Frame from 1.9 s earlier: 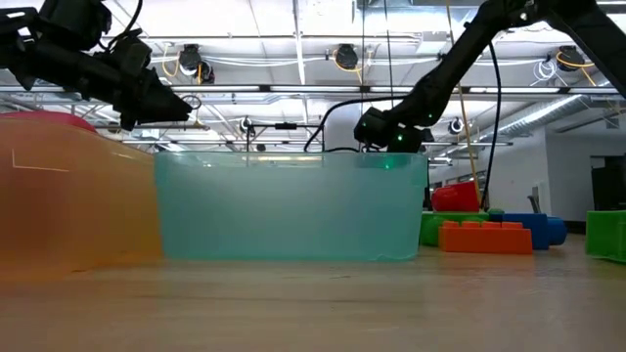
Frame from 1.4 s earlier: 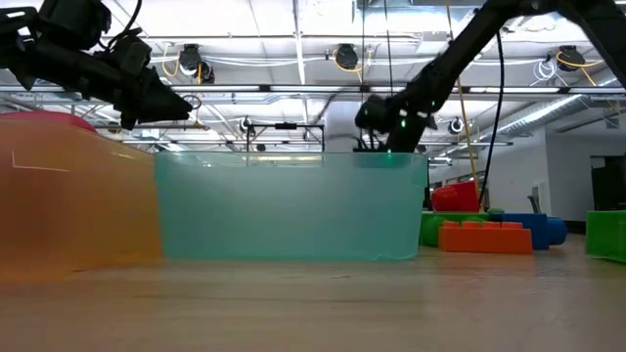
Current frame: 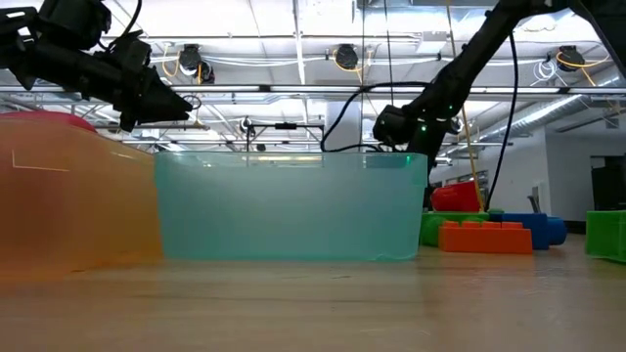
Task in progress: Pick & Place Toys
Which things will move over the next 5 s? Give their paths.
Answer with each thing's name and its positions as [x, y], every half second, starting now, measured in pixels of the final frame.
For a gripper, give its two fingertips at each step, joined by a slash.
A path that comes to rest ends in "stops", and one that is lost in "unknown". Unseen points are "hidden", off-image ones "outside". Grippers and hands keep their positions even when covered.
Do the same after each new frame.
small blue block: hidden hidden hidden [340, 142] [330, 152] hidden hidden hidden hidden hidden hidden
green block: [488, 220] [488, 220] [488, 220] [488, 220] [488, 220] [488, 220] [488, 220] [477, 202] [458, 172] [440, 142] [409, 99]
robot's left gripper: [190, 116]/[193, 108] [190, 116]/[193, 108] [190, 116]/[193, 108] [190, 116]/[193, 108] [190, 116]/[193, 108] [190, 116]/[193, 108] [190, 116]/[193, 108] [190, 116]/[193, 108] [190, 116]/[193, 108] [194, 98]/[197, 91] [215, 68]/[215, 57]
robot's right gripper: [391, 219]/[407, 218] [396, 220]/[406, 219] [377, 178]/[384, 179] [350, 136]/[343, 143] [326, 164]/[322, 153] [380, 150]/[377, 135] [456, 169]/[462, 163] [486, 202]/[496, 198] [496, 218]/[500, 216] [463, 159]/[465, 159] [414, 101]/[413, 104]

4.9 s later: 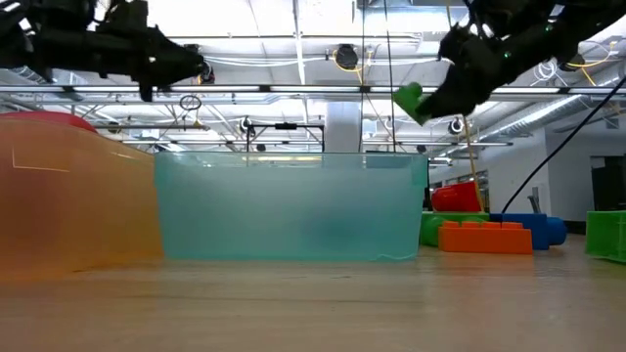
green block: [413, 104] [394, 82] [382, 74] [380, 73] [378, 72] [377, 69] [376, 64] [374, 61] [371, 64] [364, 61] [334, 56]
robot's left gripper: [205, 72]/[206, 62] [253, 58]/[251, 46] [330, 56]/[328, 32] [358, 76]/[370, 50] [360, 73]/[370, 50] [364, 70]/[371, 44] [361, 60]/[373, 35] [365, 55]/[376, 33] [365, 58]/[375, 37] [368, 52]/[373, 40] [356, 11]/outside
robot's right gripper: [419, 107]/[419, 109] [404, 91]/[401, 95] [394, 88]/[390, 92] [387, 84]/[383, 88] [375, 93]/[372, 96] [372, 88]/[370, 91] [371, 80]/[368, 83] [370, 85]/[367, 88] [365, 79]/[362, 83] [364, 77]/[362, 81] [371, 74]/[366, 82]

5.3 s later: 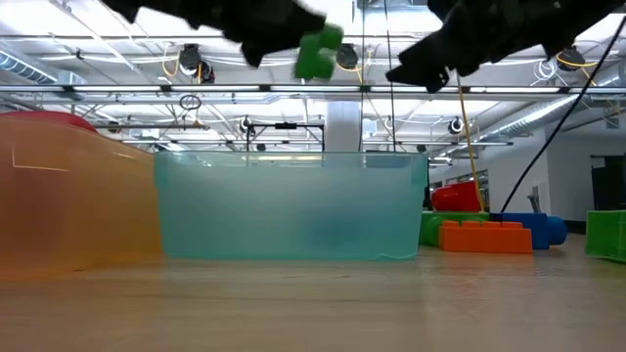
green block: [317, 53] [289, 205] [303, 229] [308, 231] stops
red block: [456, 198] [456, 198] [456, 198] [455, 198] [452, 198] [451, 198] [404, 119] [371, 92] [361, 81] [358, 83] [319, 106]
robot's left gripper: [323, 41]/[324, 28] [261, 169]/[260, 161] [276, 159]/[279, 135] [279, 156]/[283, 131] [283, 151]/[287, 124] [283, 150]/[287, 123] [303, 118]/[308, 94] [348, 104]/[360, 86] [365, 102]/[380, 80] [370, 95]/[377, 84] [350, 88]/[354, 78]
robot's right gripper: [402, 61]/[391, 75] [440, 112]/[438, 117] [473, 176]/[457, 177] [475, 175]/[459, 178] [462, 195]/[447, 196] [457, 189]/[450, 189] [412, 99]/[408, 103] [387, 79]/[383, 83] [380, 67]/[376, 71] [377, 72]/[373, 77] [388, 69]/[381, 76]

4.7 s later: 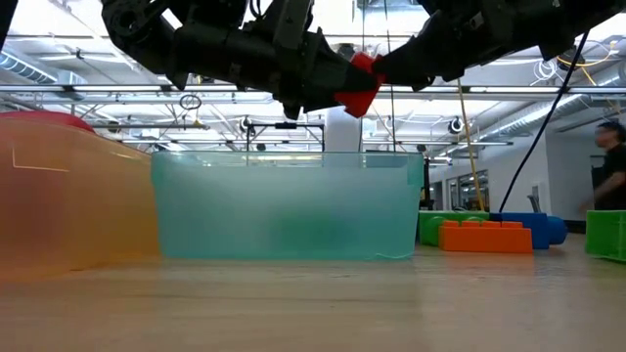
red block: [358, 85] [293, 119] [255, 186] hidden hidden hidden hidden hidden hidden hidden hidden
large blue block: hidden hidden hidden hidden hidden hidden [439, 209] [438, 203] [431, 170] [414, 114] [393, 90]
robot's left gripper: [370, 95]/[376, 86] [307, 115]/[311, 108] [273, 195]/[279, 195] [271, 202]/[287, 198] [277, 197]/[297, 190] [280, 195]/[299, 188] [280, 195]/[300, 187] [280, 195]/[300, 188] [287, 190]/[306, 181] [324, 147]/[346, 126] [346, 118]/[364, 91]
robot's right gripper: [377, 73]/[373, 77] [401, 61]/[391, 71] [404, 58]/[394, 69] [408, 76]/[400, 83] [436, 172]/[427, 170] [443, 216]/[424, 207] [445, 227]/[428, 219] [432, 209]/[428, 207] [422, 165]/[418, 165] [408, 102]/[404, 105] [380, 80]/[376, 84]

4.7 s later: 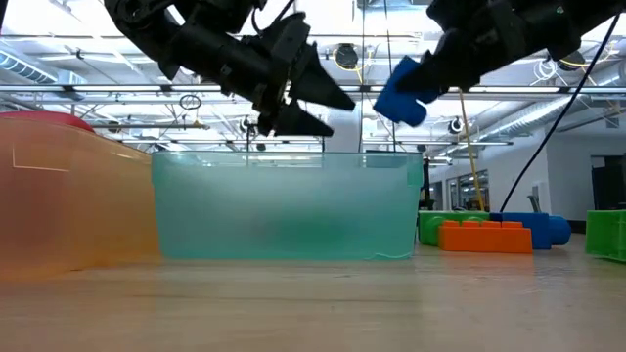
large blue block: [407, 92] [383, 89] [359, 87] [327, 116] [298, 150] [274, 191] [260, 216] stops
robot's left gripper: [334, 132]/[354, 107] [348, 114]/[364, 91] [347, 111]/[361, 97] [345, 103]/[350, 96] [256, 185]/[249, 178] [258, 196]/[250, 185] [309, 154]/[314, 127] [317, 144]/[325, 115] stops
robot's right gripper: [398, 87]/[393, 90] [366, 85]/[363, 89] [353, 82]/[350, 86] [370, 81]/[365, 87] [402, 56]/[395, 64] [415, 104]/[413, 105] [447, 159]/[459, 158] [464, 200]/[478, 198] [450, 209]/[460, 208] [449, 208]/[457, 207] [454, 221]/[461, 218]

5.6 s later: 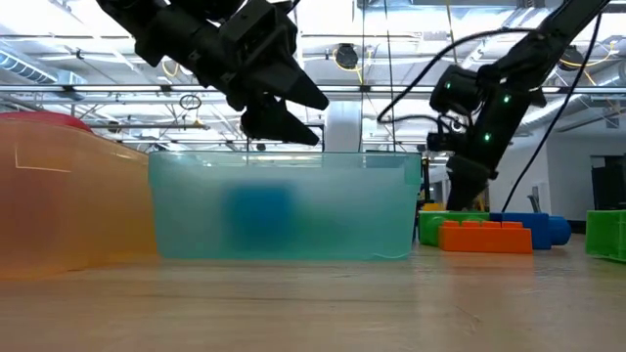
yellow block: [440, 212] [426, 151] [408, 122] [385, 110] [371, 106] [364, 105] [363, 106] [344, 111] [296, 123] [248, 135] [244, 138]
robot's left gripper: [319, 141]/[327, 108] [338, 109]/[349, 66] [341, 91]/[363, 39] [333, 120]/[363, 79] [343, 116]/[370, 71] [350, 107]/[367, 76] [353, 104]/[362, 88] [354, 101]/[360, 92] [333, 78]/[336, 67] [241, 128]/[231, 117] [244, 140]/[224, 116]
robot's right gripper: [451, 206]/[453, 204] [434, 148]/[434, 148] [414, 115]/[411, 114] [389, 113]/[386, 108] [377, 111]/[375, 105] [374, 115]/[373, 109] [373, 113]/[372, 107] [374, 114]/[372, 105] [401, 85]/[400, 82] [405, 83]/[404, 80] [407, 87]/[406, 84]

